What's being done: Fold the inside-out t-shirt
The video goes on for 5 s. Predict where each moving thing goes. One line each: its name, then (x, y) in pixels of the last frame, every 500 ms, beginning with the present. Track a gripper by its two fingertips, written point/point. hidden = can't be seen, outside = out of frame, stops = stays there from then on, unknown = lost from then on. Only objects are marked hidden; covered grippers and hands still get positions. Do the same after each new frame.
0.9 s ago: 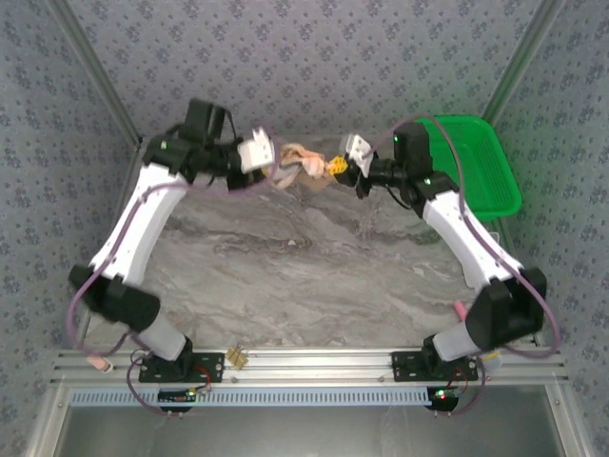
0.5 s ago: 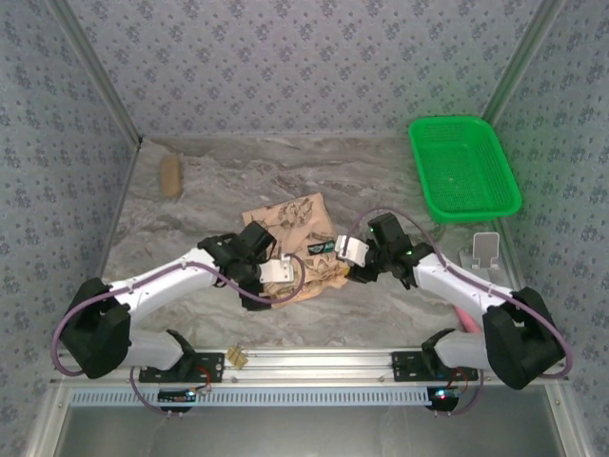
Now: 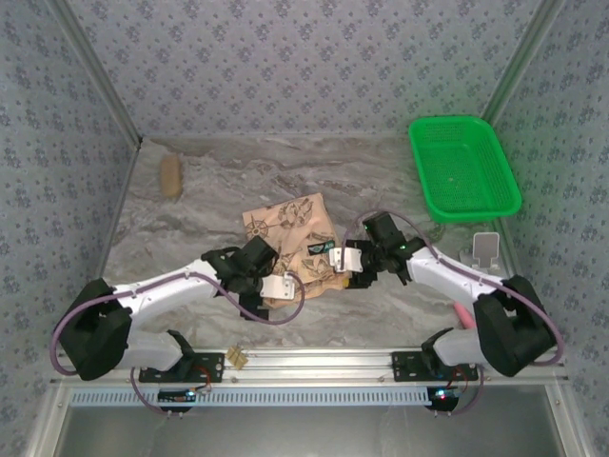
peach printed t-shirt: (294, 248) (293, 248) (305, 263) (312, 280) (315, 275) (317, 270) stops
robot's left gripper: (270, 276)/(267, 311) (279, 282)/(274, 306) (277, 296)/(277, 296) (276, 267)/(276, 267) (275, 256)/(280, 258) (254, 220)/(277, 229) (241, 238)/(270, 236) (278, 261)/(296, 265) (271, 251)/(294, 259) (272, 239)/(282, 260) (286, 244)/(287, 262)
robot's right gripper: (343, 280)/(341, 255) (336, 286)/(330, 264) (345, 284)/(345, 284) (351, 278)/(351, 278) (346, 257)/(349, 254) (361, 232)/(376, 228) (355, 236)/(382, 235) (342, 252)/(346, 252) (347, 244)/(360, 245) (347, 246)/(360, 234) (351, 251)/(355, 241)

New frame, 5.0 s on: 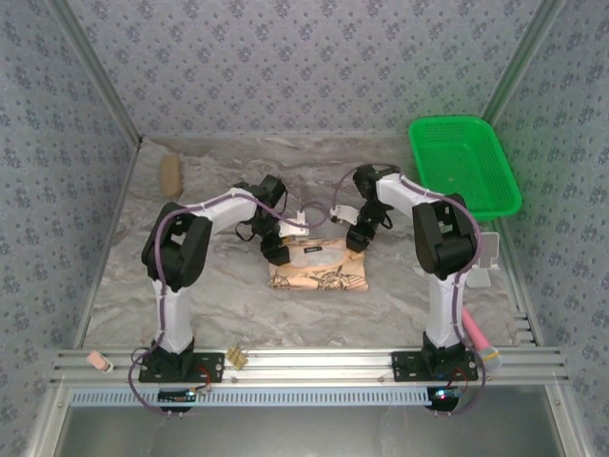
peach printed t-shirt: (318, 266) (316, 264) (302, 221) (301, 194) (304, 185) stops
robot's left gripper: (286, 244)/(287, 262) (286, 251)/(286, 251) (271, 218)/(271, 218) (272, 193)/(272, 193) (268, 162)/(274, 175) (229, 119)/(258, 134) (196, 184)/(231, 193) (187, 228)/(220, 233) (181, 221)/(212, 222) stops
robot's right gripper: (351, 251)/(355, 242) (352, 247)/(352, 247) (342, 209)/(342, 209) (335, 174)/(335, 174) (335, 167)/(342, 162) (351, 144)/(370, 141) (367, 185)/(401, 179) (400, 232)/(434, 231) (409, 221)/(441, 223) stops

